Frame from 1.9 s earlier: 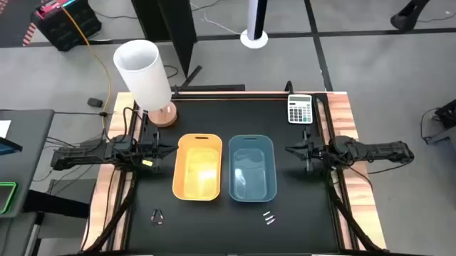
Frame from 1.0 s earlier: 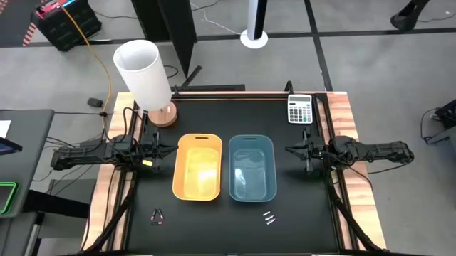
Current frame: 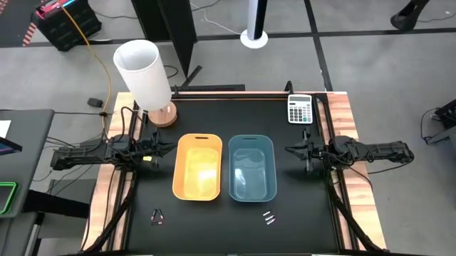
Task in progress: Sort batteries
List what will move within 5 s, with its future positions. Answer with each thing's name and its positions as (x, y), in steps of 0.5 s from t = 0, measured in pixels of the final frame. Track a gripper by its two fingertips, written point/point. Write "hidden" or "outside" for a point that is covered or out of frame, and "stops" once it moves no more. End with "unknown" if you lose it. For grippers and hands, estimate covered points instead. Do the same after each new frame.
left gripper: (177, 144)/(177, 145) (167, 169)/(166, 171) (164, 184)/(161, 185) (161, 199)/(155, 200) (158, 214)/(150, 214) (158, 214)/(150, 213) (158, 214)/(150, 213) (157, 215)/(151, 213) (156, 215)/(152, 213) (154, 212)/(150, 211) (162, 199)/(159, 199)

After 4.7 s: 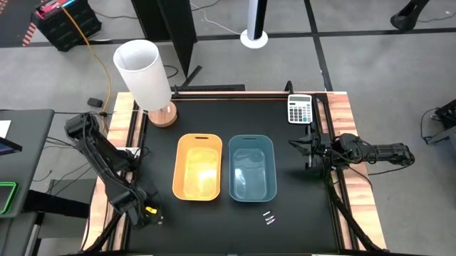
black battery: hidden hidden hidden (193, 161) (202, 167) (209, 172) (210, 173) stops
left gripper: (153, 210)/(150, 209) (167, 192)/(165, 192) (182, 173)/(181, 175) (190, 163)/(190, 165) (175, 185)/(171, 189) (163, 204)/(156, 208) (163, 207)/(157, 210) (163, 210)/(158, 213) (163, 213)/(158, 215) (163, 212)/(159, 214) (169, 203)/(166, 205)

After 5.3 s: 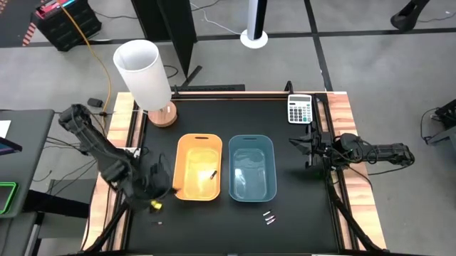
black battery: (176, 190) (195, 162) (198, 166) (195, 159) (192, 153) (194, 155) (193, 154) (193, 154) (193, 154) (193, 154) hidden
black battery: (157, 223) (157, 223) (157, 223) (157, 223) hidden hidden hidden hidden hidden (191, 164) (196, 160)
left gripper: (178, 188)/(177, 191) (195, 160)/(197, 162) (185, 166)/(188, 178) (162, 198)/(157, 206) (160, 215)/(158, 225) (158, 219)/(156, 227) (157, 221)/(157, 225) (157, 221)/(157, 225) (157, 219)/(157, 223) (185, 174)/(186, 177) (196, 158)/(198, 161)

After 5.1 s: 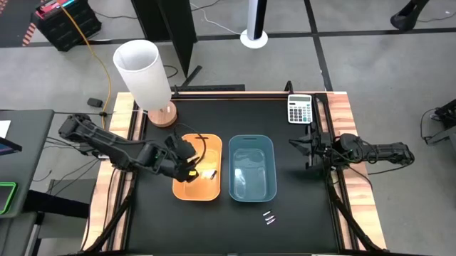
left gripper: (197, 157)/(199, 160) (186, 145)/(193, 151) (184, 140)/(192, 149) (185, 140)/(194, 150) stops
right gripper: (289, 142)/(289, 140) (293, 155)/(292, 152) (285, 173)/(284, 170) (279, 206)/(276, 201) (275, 221)/(271, 215) (272, 225)/(269, 218) stops

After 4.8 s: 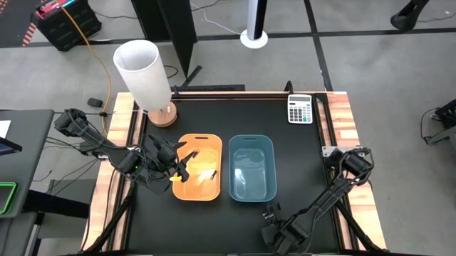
left gripper: (187, 142)/(195, 151) (187, 143)/(195, 151) (188, 144)/(195, 153) (187, 146)/(194, 156) (186, 149)/(193, 159) (185, 151)/(192, 162) stops
right gripper: (271, 224)/(269, 219) (271, 223)/(269, 219) (270, 226)/(269, 223) (265, 204)/(264, 200) (261, 182)/(259, 177) (264, 181)/(262, 175) (281, 211)/(278, 204) (280, 219)/(277, 213) (272, 218)/(269, 212) stops

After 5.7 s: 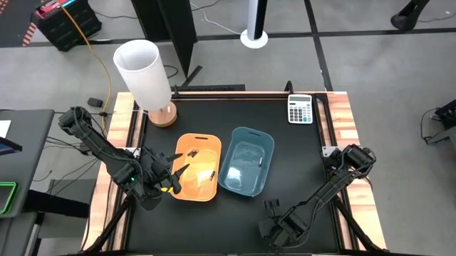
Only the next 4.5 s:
black battery: (212, 176) (212, 176) (212, 176) (212, 176) (212, 176) (212, 176) (210, 175) (204, 175) (196, 177) (188, 178)
black battery: (191, 153) (191, 153) (191, 153) (191, 153) (191, 153) (191, 153) (189, 154) (186, 154) (183, 154) (180, 154)
black battery: (195, 154) (195, 154) (195, 154) (195, 154) (195, 154) (195, 154) (192, 154) (189, 155) (186, 155) (183, 154)
white battery: (260, 162) (260, 162) (260, 162) (260, 162) (261, 162) (261, 162) (252, 160) (241, 159) (231, 159) (221, 160)
white battery: hidden hidden hidden hidden (257, 164) (257, 164) (249, 163) (238, 163) (230, 166) (221, 169)
blue plastic tray: (247, 161) (247, 161) (247, 161) (247, 161) (247, 161) (247, 161) (241, 164) (236, 166) stops
right gripper: (269, 219)/(267, 215) (260, 199)/(258, 195) (251, 179)/(250, 175) (251, 194)/(249, 190) (247, 207)/(243, 201) (238, 206)/(236, 200) (238, 209)/(235, 204) (238, 210)/(234, 206) (236, 208)/(233, 205) (235, 207)/(232, 204)

